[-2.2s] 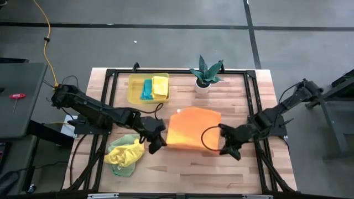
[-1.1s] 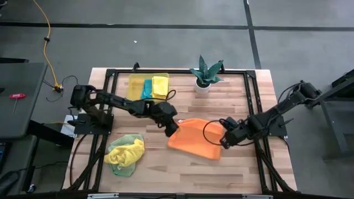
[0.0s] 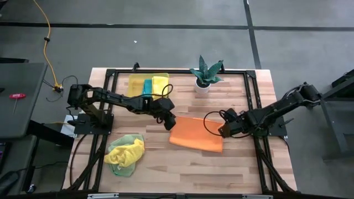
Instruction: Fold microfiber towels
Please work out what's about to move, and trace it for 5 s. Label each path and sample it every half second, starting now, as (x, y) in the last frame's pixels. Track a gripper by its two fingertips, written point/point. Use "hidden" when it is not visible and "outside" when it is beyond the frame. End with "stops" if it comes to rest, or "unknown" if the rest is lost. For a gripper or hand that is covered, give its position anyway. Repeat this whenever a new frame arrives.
robot's left gripper: (175, 117)/(175, 117) (175, 116)/(175, 116) (176, 115)/(176, 115) (176, 112)/(177, 114) (172, 106)/(174, 111) (177, 121)/(177, 127) (178, 128)/(179, 133) (180, 138)/(180, 140) (182, 140)/(182, 140) (169, 118)/(169, 119) (168, 118)/(170, 120)
robot's right gripper: (227, 124)/(227, 124) (228, 126)/(228, 126) (228, 127)/(230, 125) (227, 127)/(233, 124) (226, 131)/(231, 127) (213, 135)/(216, 133) (218, 128)/(218, 128) (217, 126)/(217, 126) (214, 117)/(214, 117) (214, 119)/(214, 119) (210, 120)/(210, 120)

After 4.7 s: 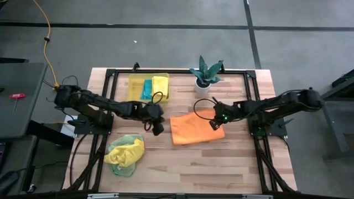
robot's left gripper: (164, 119)/(164, 121) (168, 116)/(171, 119) (173, 118)/(176, 121) (172, 117)/(172, 117) (183, 127)/(183, 127) (185, 142)/(185, 142) (181, 123)/(183, 128) (178, 123)/(178, 124) (176, 124)/(176, 124) (175, 116)/(175, 116) (177, 113)/(177, 113)

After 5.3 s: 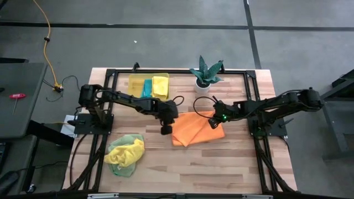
robot's left gripper: (174, 122)/(174, 122) (171, 119)/(171, 119) (170, 111)/(170, 111) (176, 117)/(176, 117) (181, 139)/(181, 141) (190, 143)/(189, 149) (190, 139)/(188, 146) (189, 143)/(187, 149) (188, 139)/(187, 145) (188, 136)/(187, 142) (187, 137)/(186, 141)

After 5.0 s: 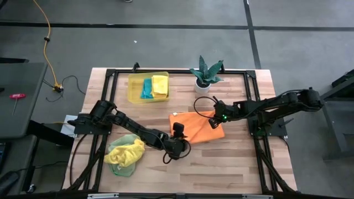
orange microfiber towel: (196, 128) (196, 127) (196, 127) (196, 126) (196, 126) (196, 126) (196, 126) (196, 125) (196, 125) (198, 125) (211, 124)
robot's left gripper: (187, 137)/(186, 141) (183, 131)/(183, 131) (180, 118)/(180, 118) (176, 115)/(176, 115) (176, 113)/(176, 114) (174, 110)/(175, 116) (175, 98)/(177, 105) (159, 100)/(159, 106) (158, 97)/(158, 102) stops
robot's right gripper: (212, 119)/(212, 119) (212, 118)/(212, 118) (213, 119)/(213, 119) (215, 119)/(215, 119) (215, 119)/(215, 119) (215, 119)/(215, 119) (215, 118)/(216, 118) (218, 123)/(225, 122) (215, 124)/(221, 123) (218, 123)/(218, 123) (234, 120)/(234, 120)

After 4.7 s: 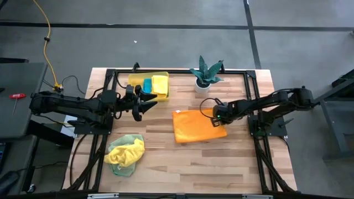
orange microfiber towel: (199, 125) (212, 123) (206, 123) (202, 123) stops
robot's right gripper: (223, 122)/(223, 122) (230, 118)/(230, 118) (215, 117)/(215, 117) (196, 123)/(196, 123) (194, 126)/(194, 126) (190, 124)/(194, 124) (205, 119)/(210, 116) (200, 124)/(200, 124) (190, 106)/(190, 106) (203, 116)/(203, 116) (202, 109)/(202, 109)

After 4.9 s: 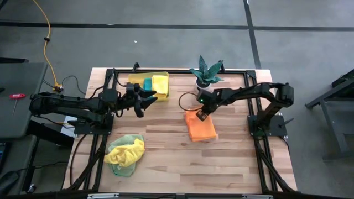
orange microfiber towel: (200, 124) (197, 118) (195, 115) (196, 114) (201, 121) (199, 123) (199, 123) (199, 123) (199, 123) (196, 125) (193, 127)
robot's left gripper: (157, 92)/(158, 97) (157, 92)/(158, 97) (157, 92)/(158, 97) (157, 92)/(158, 97) (157, 95)/(159, 100) (165, 110)/(167, 115) (187, 115)/(188, 122) (197, 114)/(198, 121) (198, 113)/(198, 114) (193, 107)/(193, 107) (187, 113)/(187, 113)
robot's right gripper: (203, 112)/(203, 112) (194, 103)/(194, 103) (187, 110)/(187, 110) (204, 119)/(204, 119) (209, 128)/(209, 128) (198, 131)/(198, 131) (214, 122)/(214, 122) (207, 130)/(207, 130) (206, 129)/(206, 129) (204, 135)/(204, 135) (200, 135)/(200, 135)

